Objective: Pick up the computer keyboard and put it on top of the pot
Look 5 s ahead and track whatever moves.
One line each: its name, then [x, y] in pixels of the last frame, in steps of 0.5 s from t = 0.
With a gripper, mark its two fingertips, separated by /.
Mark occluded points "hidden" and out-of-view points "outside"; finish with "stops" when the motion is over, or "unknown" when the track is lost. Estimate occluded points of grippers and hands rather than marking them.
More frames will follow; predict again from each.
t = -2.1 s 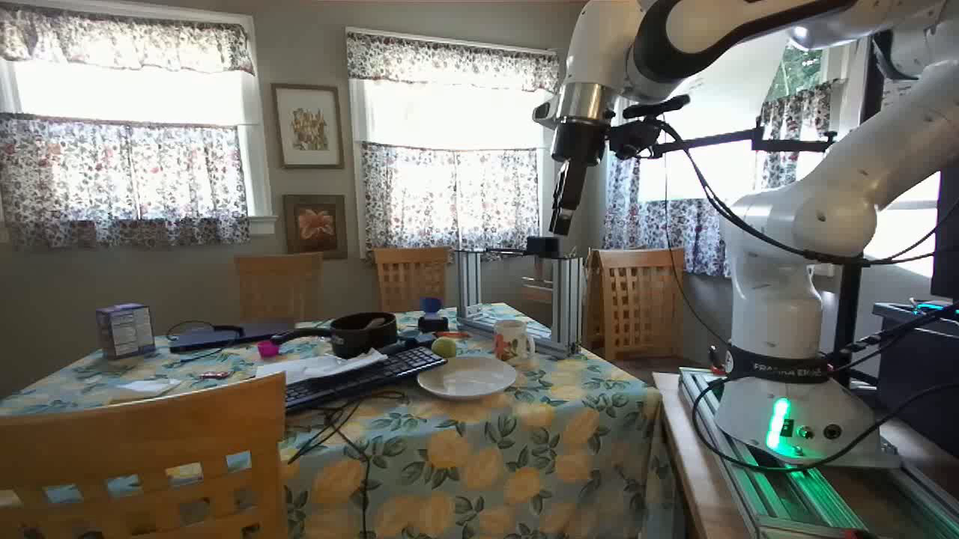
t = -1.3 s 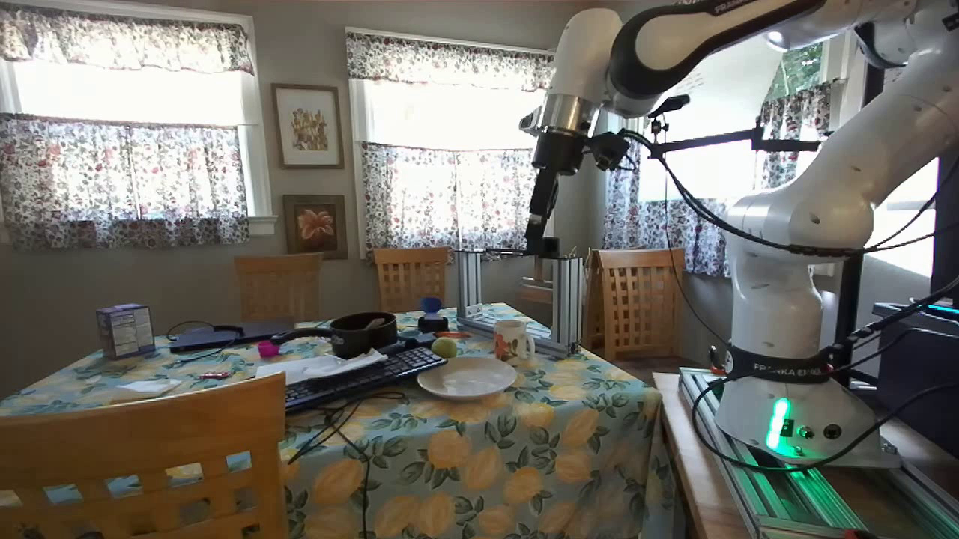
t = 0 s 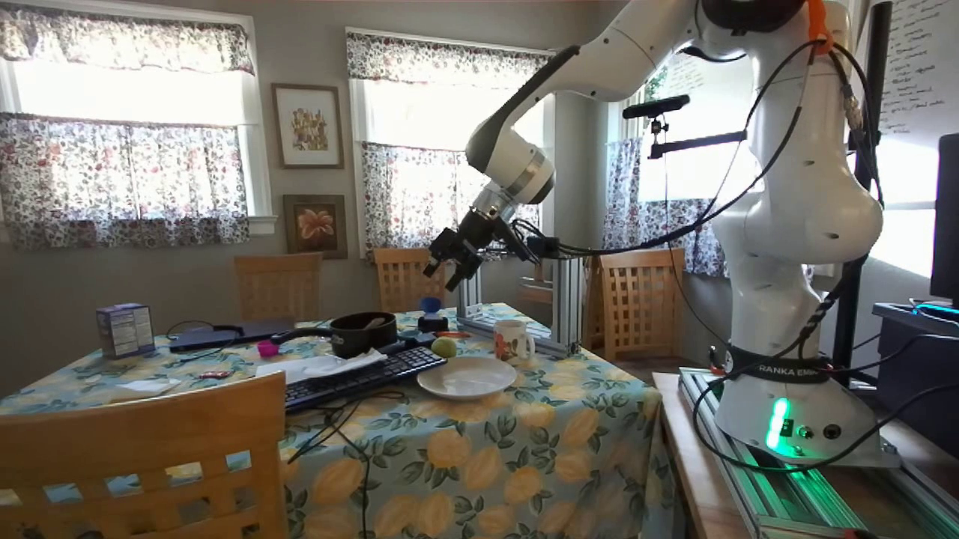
gripper: [448, 290]/[427, 277] [473, 326]/[450, 319] [472, 326]/[449, 319] [469, 333]/[444, 322] [461, 350]/[436, 335] [453, 356]/[427, 337] [444, 355]/[419, 335] [440, 356]/[417, 336] [440, 358]/[417, 339] [440, 358]/[417, 340] [434, 363]/[412, 343]

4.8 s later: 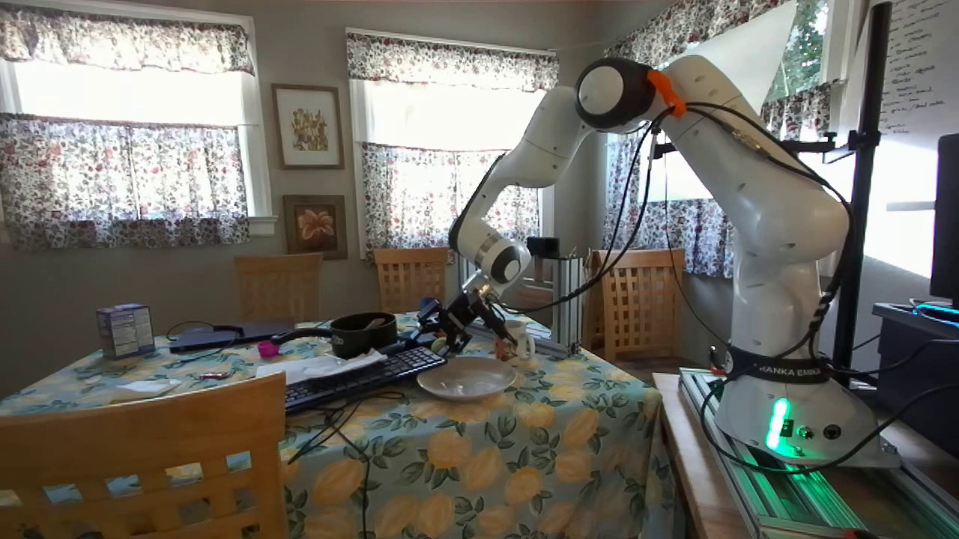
black computer keyboard: [348, 379] [348, 379] [348, 379] [348, 378] [348, 377] [348, 371] [348, 365] [347, 360] [341, 350] [328, 330] [322, 281]
folded white paper: [321, 367] [321, 367] [321, 367] [320, 366] [319, 365] [318, 362] [318, 358] [317, 354] [313, 343] [309, 320] [310, 276]
gripper: [437, 360]/[414, 341] [430, 364]/[408, 343] [426, 369]/[405, 347] [421, 366]/[410, 354] [418, 363]/[409, 353] [412, 352]/[407, 345] [413, 342]/[407, 335] [414, 330]/[411, 324] [414, 318]/[410, 311] [415, 289]/[412, 282] [417, 258]/[414, 250]

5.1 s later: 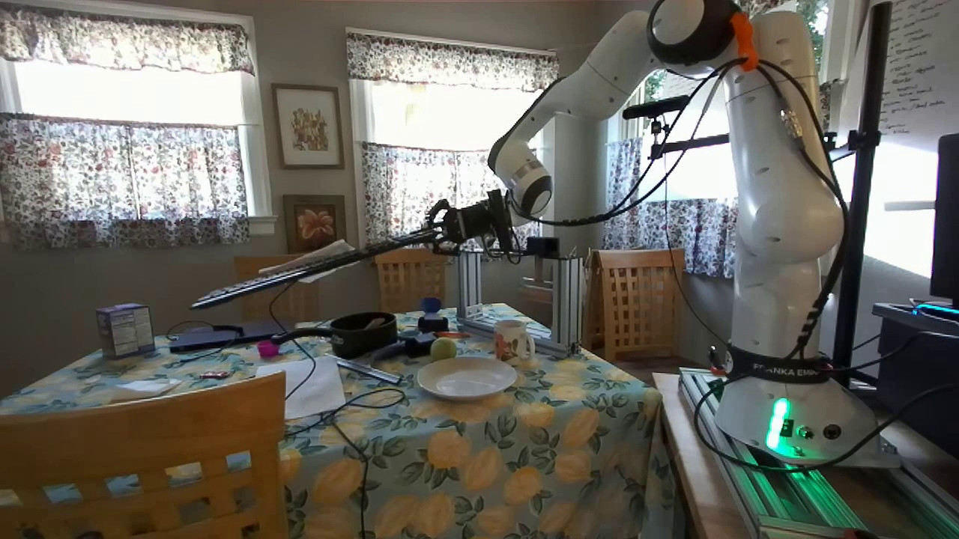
black computer keyboard: [322, 265] [315, 219] [334, 227] [354, 238] [370, 254] [373, 278] [376, 300] [376, 304] [376, 309] stops
folded white paper: [310, 262] [312, 221] [330, 254] [350, 291] [364, 319] [364, 321] [364, 322] stops
gripper: [416, 246]/[413, 238] [412, 213]/[411, 205] [413, 212]/[412, 205] [422, 221]/[421, 213] [430, 242]/[428, 235] [435, 266]/[433, 260] [435, 282]/[432, 276] [434, 286]/[431, 278] [438, 296]/[427, 273] [444, 308]/[430, 281] [438, 322]/[422, 296]

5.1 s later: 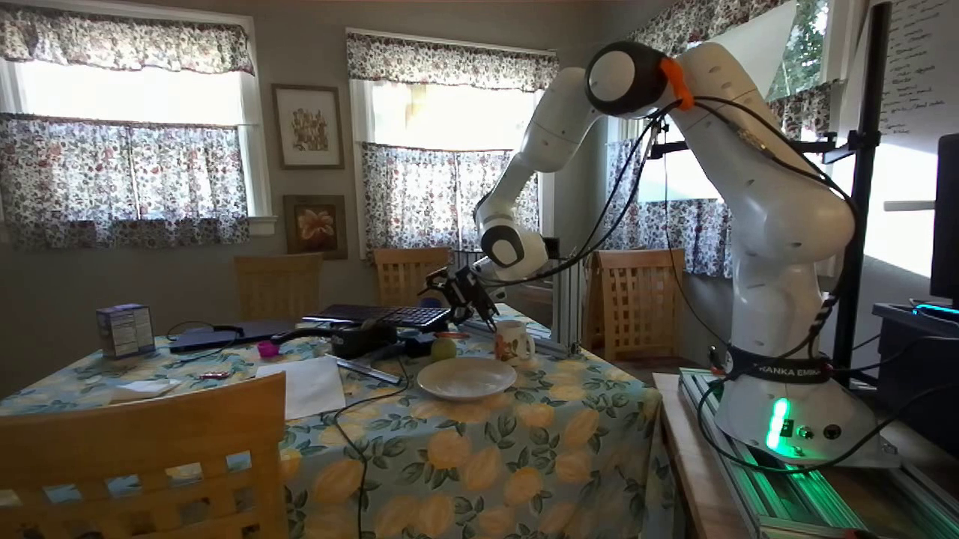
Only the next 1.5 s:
gripper: [436, 323]/[419, 297] [432, 322]/[413, 296] [449, 327]/[425, 308] [467, 305]/[436, 295]

